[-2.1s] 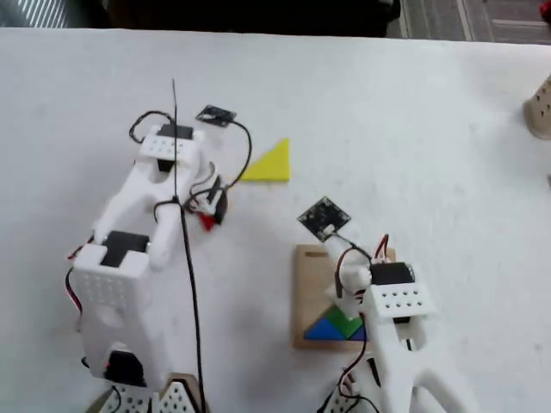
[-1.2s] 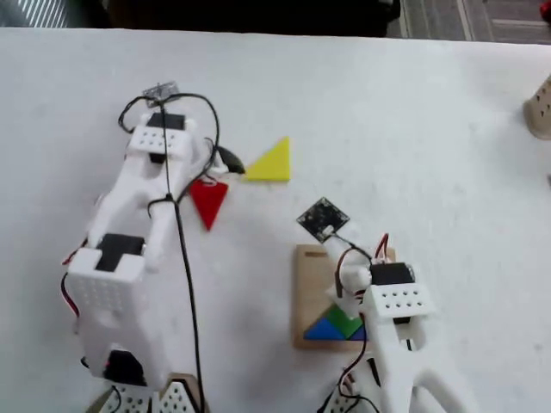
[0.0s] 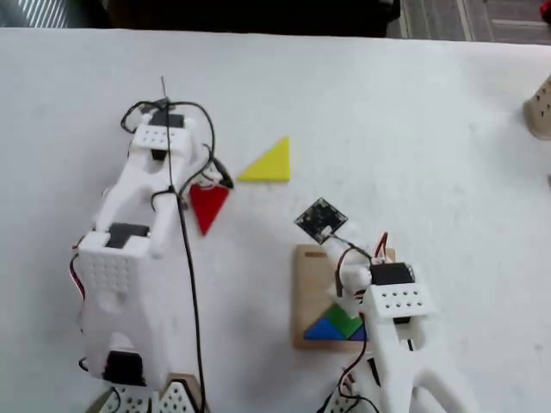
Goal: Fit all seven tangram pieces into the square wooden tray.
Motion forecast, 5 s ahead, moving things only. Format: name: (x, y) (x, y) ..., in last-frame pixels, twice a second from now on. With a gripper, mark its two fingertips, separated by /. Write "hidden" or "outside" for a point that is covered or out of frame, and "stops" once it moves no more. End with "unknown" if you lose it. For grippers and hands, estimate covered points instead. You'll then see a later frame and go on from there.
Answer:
left gripper: (232, 188)/(186, 206) (245, 185)/(191, 200) (251, 190)/(196, 202) (242, 194)/(190, 206) (242, 199)/(192, 211) (248, 194)/(194, 204) (251, 198)/(197, 206) (244, 200)/(194, 209) (239, 206)/(191, 215) (249, 201)/(196, 209) (254, 200)/(199, 206)

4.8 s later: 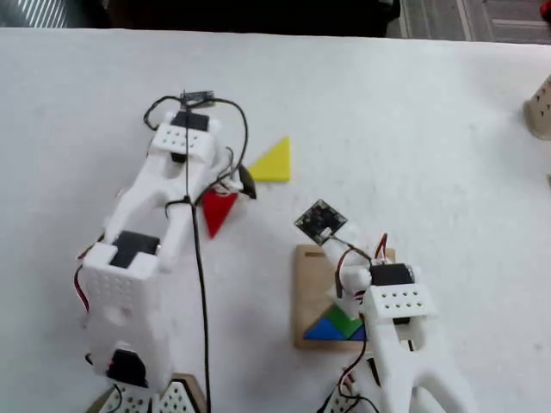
left gripper: (255, 199)/(199, 206) (254, 201)/(200, 207) (252, 201)/(199, 207) (251, 208)/(200, 214) (249, 203)/(198, 209) (246, 201)/(196, 206) (246, 201)/(197, 208) (251, 191)/(196, 203) (247, 195)/(198, 205) (242, 201)/(196, 206) (236, 212)/(194, 209)

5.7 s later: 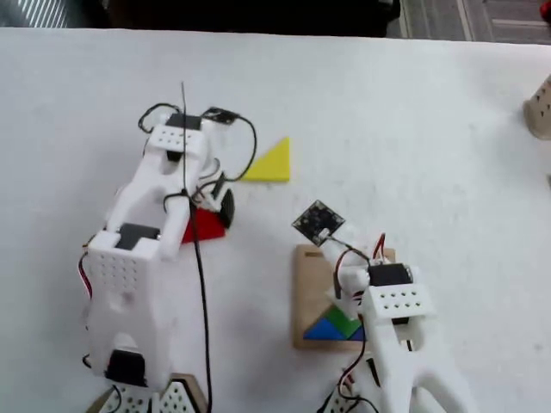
left gripper: (227, 228)/(191, 213) (229, 231)/(189, 214) (230, 235)/(187, 215) (223, 244)/(182, 219) (225, 248)/(184, 221) (225, 245)/(184, 219) (223, 238)/(184, 215) (214, 236)/(176, 217) (192, 239)/(158, 226) (170, 241)/(140, 235) (124, 261)/(98, 263)
right gripper: (331, 295)/(358, 281) (331, 295)/(358, 281) (331, 295)/(358, 281) (331, 295)/(358, 281) (331, 295)/(358, 281) (331, 295)/(358, 281) (331, 295)/(358, 281) (330, 292)/(357, 278) (327, 285)/(354, 273) (323, 278)/(351, 267) (263, 252)/(289, 242)

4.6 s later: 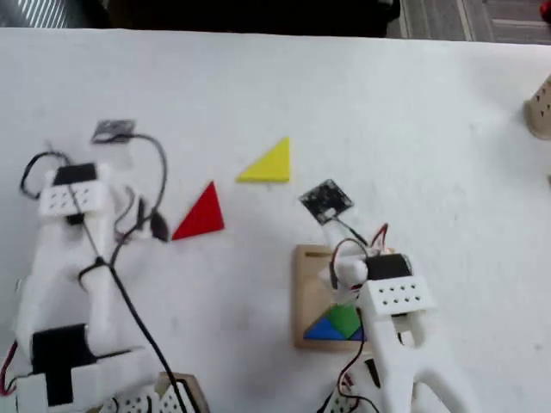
red triangle tangram piece: (202, 216) (202, 216) (202, 216) (202, 216) (204, 217) (212, 224) (221, 238) (230, 252) (230, 262) (225, 268) (220, 274)
left gripper: (166, 242)/(136, 237) (123, 260)/(97, 263) (119, 256)/(93, 261) (120, 255)/(94, 260) (122, 256)/(96, 262) (123, 256)/(96, 262) (123, 256)/(96, 262) (123, 256)/(96, 262) (124, 255)/(97, 261) stops
right gripper: (323, 277)/(350, 266) (250, 243)/(277, 234) (203, 213)/(232, 209) (188, 205)/(220, 204) (187, 199)/(220, 201) (197, 204)/(228, 207) (205, 216)/(234, 219) (214, 229)/(239, 231) (214, 237)/(240, 238) (208, 243)/(238, 242) (203, 249)/(237, 245)

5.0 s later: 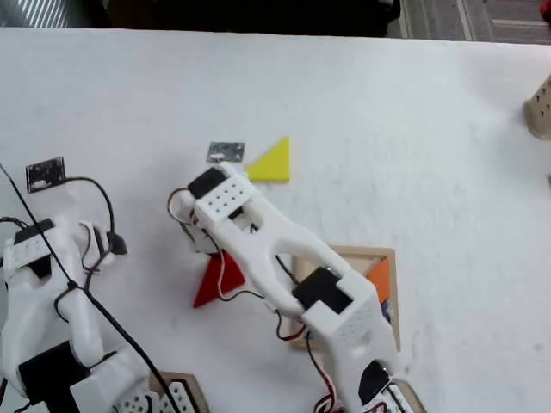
red triangle tangram piece: (220, 274) (220, 274) (220, 274) (218, 263) (216, 254) (214, 250) (210, 245) (206, 235) (205, 233) (196, 223) (182, 206)
right gripper: (203, 249)/(237, 245) (213, 297)/(240, 274) (222, 310)/(246, 282) (227, 275)/(255, 256) (223, 253)/(257, 241) (216, 249)/(250, 238) (208, 244)/(241, 232) (200, 244)/(232, 231) (194, 244)/(227, 229) (190, 243)/(224, 226) (191, 238)/(223, 217)

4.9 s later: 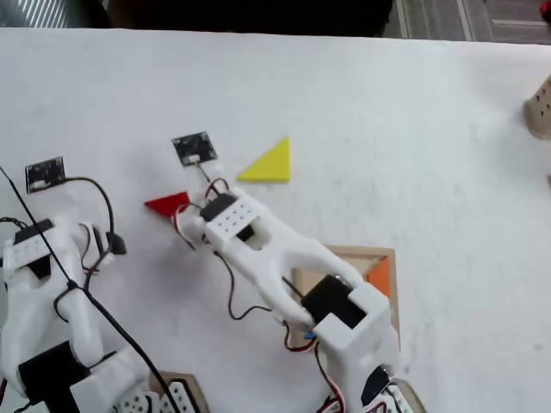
right gripper: (191, 238)/(225, 221) (191, 236)/(217, 202) (167, 239)/(195, 188) (162, 232)/(189, 187) (167, 233)/(194, 192) (168, 232)/(196, 193) (168, 232)/(196, 193) (166, 232)/(195, 193) (165, 232)/(194, 193) (166, 233)/(196, 193) (170, 235)/(200, 196)

